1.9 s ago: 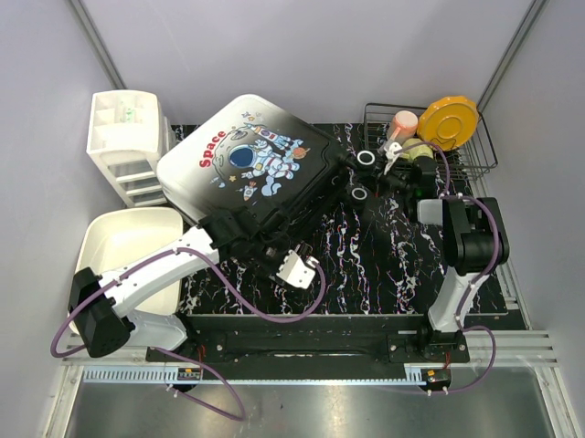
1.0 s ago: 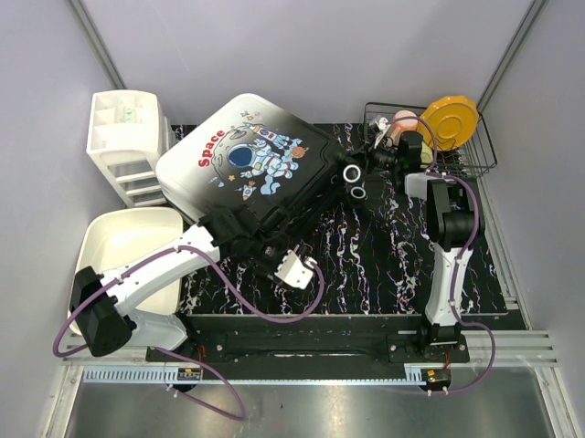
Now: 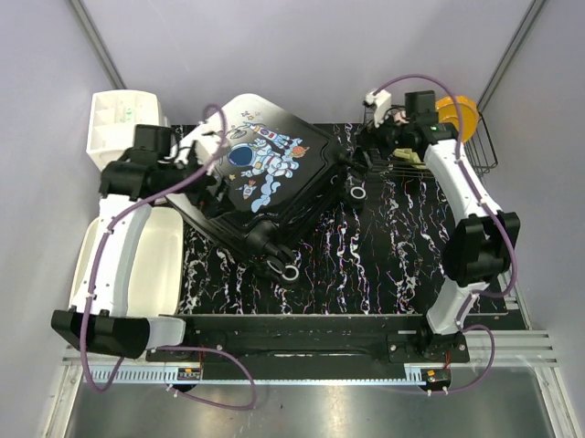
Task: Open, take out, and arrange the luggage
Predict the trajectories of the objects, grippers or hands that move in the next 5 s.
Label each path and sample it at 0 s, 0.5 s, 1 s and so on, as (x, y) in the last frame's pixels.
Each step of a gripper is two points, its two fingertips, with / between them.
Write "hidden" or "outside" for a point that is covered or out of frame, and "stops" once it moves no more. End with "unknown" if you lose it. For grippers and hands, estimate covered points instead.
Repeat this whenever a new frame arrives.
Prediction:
space-print suitcase: (260, 181) (260, 181) (263, 183) (279, 192) (288, 184) (278, 185) (273, 180) (280, 170) stops
robot's left gripper: (219, 183)/(237, 207) (189, 205)/(213, 213) (189, 208)/(211, 202) (200, 194)/(224, 187) (211, 155)/(232, 154) (197, 185)/(224, 194) (200, 221)/(224, 227) (203, 190)/(225, 196) stops
robot's right gripper: (351, 159)/(369, 142) (349, 188)/(358, 176) (351, 197)/(361, 188) (358, 235)/(376, 219) (378, 192)/(393, 182) (349, 237)/(359, 220) (331, 243)/(340, 224) (348, 243)/(358, 229) (326, 241)/(337, 227) (331, 236)/(331, 236) (346, 220)/(346, 220)

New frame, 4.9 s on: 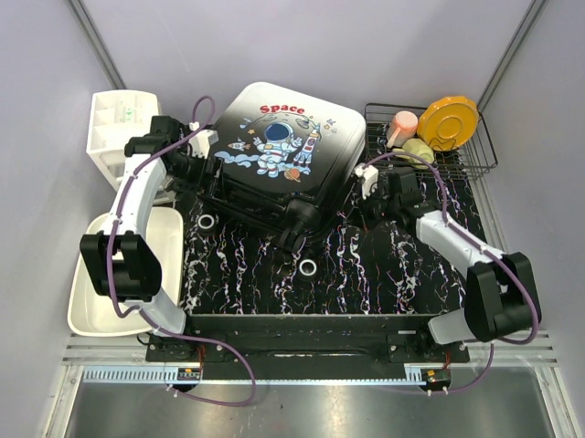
robot's left gripper: (201, 193)/(224, 198) (246, 211)/(266, 232) (282, 234)/(299, 254) (274, 237)/(288, 252) (253, 242)/(264, 260) (238, 248)/(253, 272) (257, 236)/(274, 257) (265, 236)/(282, 255) (263, 232)/(283, 248) (267, 236)/(277, 248) (243, 243)/(252, 257)
robot's right gripper: (347, 220)/(347, 220) (340, 222)/(340, 222) (327, 227)/(327, 227) (324, 230)/(324, 230) (350, 198)/(350, 198) (357, 190)/(357, 190) (354, 196)/(354, 196) (339, 206)/(351, 196) (339, 198)/(340, 197) (345, 201)/(345, 201) (352, 221)/(352, 221)

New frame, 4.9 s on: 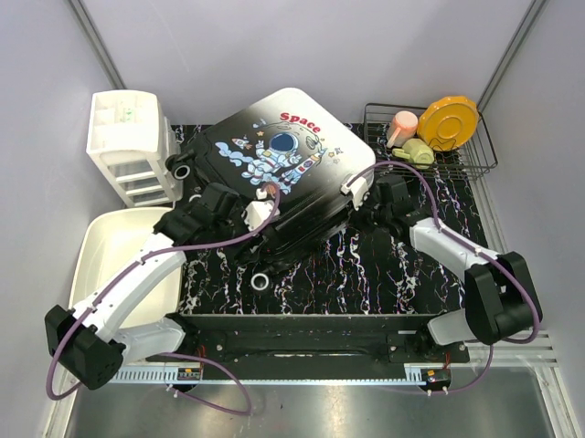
space-print suitcase: (277, 181) (282, 183) (282, 181) (281, 179) (283, 181) (286, 180) stops
robot's left gripper: (248, 243)/(256, 257) (226, 240)/(233, 254) (224, 237)/(230, 251) (213, 223)/(228, 241) (187, 173)/(214, 179) (212, 176)/(233, 177) (215, 163)/(233, 165) (204, 180)/(222, 204) (219, 222)/(226, 250) (217, 226)/(223, 243) (217, 228)/(222, 243)
robot's right gripper: (350, 221)/(350, 221) (370, 222)/(370, 222) (375, 210)/(375, 210) (372, 204)/(372, 204) (360, 235)/(360, 235) (360, 254)/(360, 254) (374, 224)/(374, 224) (373, 224)/(373, 224) (368, 231)/(372, 224) (373, 224)/(373, 224) (380, 214)/(380, 214)

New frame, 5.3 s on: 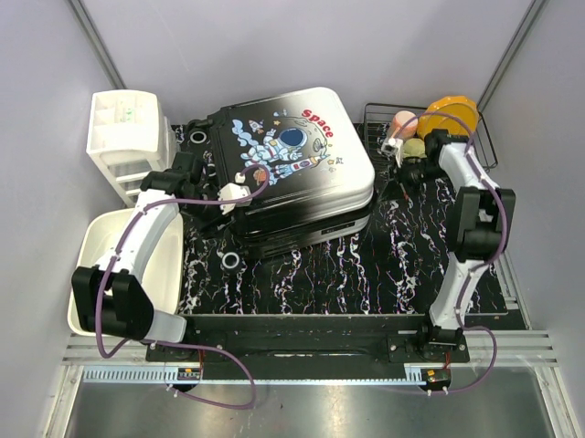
space-print suitcase: (288, 173) (287, 172) (286, 172) (287, 173) (276, 179) (272, 188) (275, 192) stops
robot's left gripper: (217, 221)/(221, 236) (216, 219)/(220, 234) (215, 219)/(220, 234) (205, 205)/(215, 229) (192, 166)/(217, 174) (213, 161)/(233, 165) (219, 156)/(237, 161) stops
robot's right gripper: (380, 199)/(380, 199) (386, 188)/(386, 188) (378, 182)/(378, 182) (364, 177)/(364, 177) (359, 194)/(359, 194) (351, 238)/(351, 238) (358, 233)/(358, 233) (361, 224)/(361, 224) (355, 228)/(358, 222) (361, 223)/(361, 223) (369, 196)/(369, 196)

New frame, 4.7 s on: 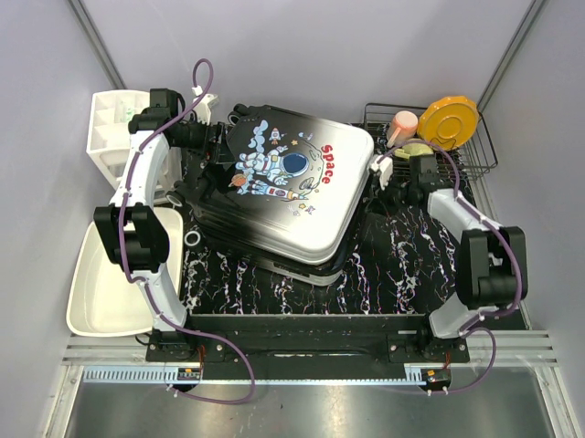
space-print suitcase: (275, 192) (275, 192) (275, 193) (276, 193) (277, 189) (283, 174) (280, 172) (280, 172) (280, 172) (278, 173) (275, 176)
robot's left gripper: (219, 155)/(236, 161) (221, 153)/(237, 160) (228, 139)/(243, 147) (169, 182)/(194, 188) (204, 239)/(218, 240) (201, 179)/(215, 180) (228, 192)/(244, 217) (310, 236)/(317, 268) (335, 225)/(347, 250) (336, 225)/(342, 237) (316, 245)/(316, 246)
robot's right gripper: (368, 208)/(368, 208) (366, 199)/(366, 199) (357, 220)/(357, 219) (351, 231)/(351, 231) (351, 231)/(351, 231) (328, 227)/(328, 227) (343, 218)/(343, 218) (352, 206)/(352, 206) (353, 206)/(353, 206) (353, 206)/(353, 206) (363, 216)/(363, 216)

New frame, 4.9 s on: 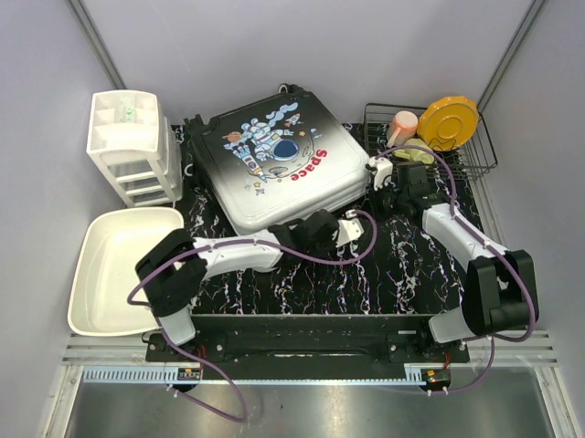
space-print suitcase: (275, 175) (277, 180) (279, 183) (277, 183) (275, 183) (275, 183) (275, 183) (275, 183) (275, 183) (276, 186) (278, 198)
robot's left gripper: (319, 242)/(319, 243) (305, 257)/(305, 258) (306, 259)/(306, 260) (302, 258)/(303, 261) (288, 216)/(296, 250) (197, 169)/(223, 176) (186, 154)/(212, 150) (183, 161)/(210, 159) (184, 168)/(211, 166) (184, 173)/(210, 168) (196, 181)/(219, 174)
robot's right gripper: (360, 213)/(360, 213) (374, 219)/(374, 219) (370, 193)/(370, 193) (359, 192)/(359, 192) (370, 168)/(389, 157) (369, 199)/(386, 193) (337, 238)/(350, 236) (313, 258)/(320, 239) (307, 266)/(307, 248) (306, 268)/(306, 268) (310, 287)/(302, 254)

